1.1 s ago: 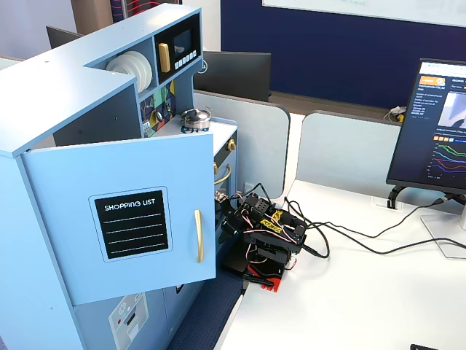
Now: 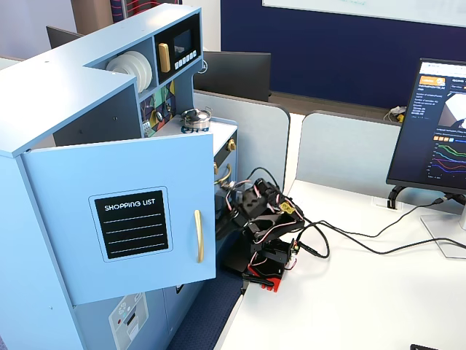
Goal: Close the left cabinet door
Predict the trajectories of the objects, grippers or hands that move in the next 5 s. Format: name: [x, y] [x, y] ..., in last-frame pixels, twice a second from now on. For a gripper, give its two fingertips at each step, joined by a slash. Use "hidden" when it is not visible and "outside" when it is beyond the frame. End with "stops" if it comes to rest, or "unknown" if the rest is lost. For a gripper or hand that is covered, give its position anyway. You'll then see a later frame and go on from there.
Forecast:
light blue cabinet door with shopping list: [129, 217] [129, 217] [129, 217] [129, 217] [128, 214] [126, 210] [114, 197] [99, 189] [94, 187] stops
black robot gripper: [202, 244]/[206, 250] [213, 230]/[220, 234] [250, 238]/[255, 237] [261, 268]/[271, 270] [237, 274]/[249, 280] [202, 268]/[213, 276] [165, 240]/[173, 248] [139, 211]/[143, 219] [132, 204]/[135, 213] [154, 203]/[156, 211] [188, 215]/[190, 221]

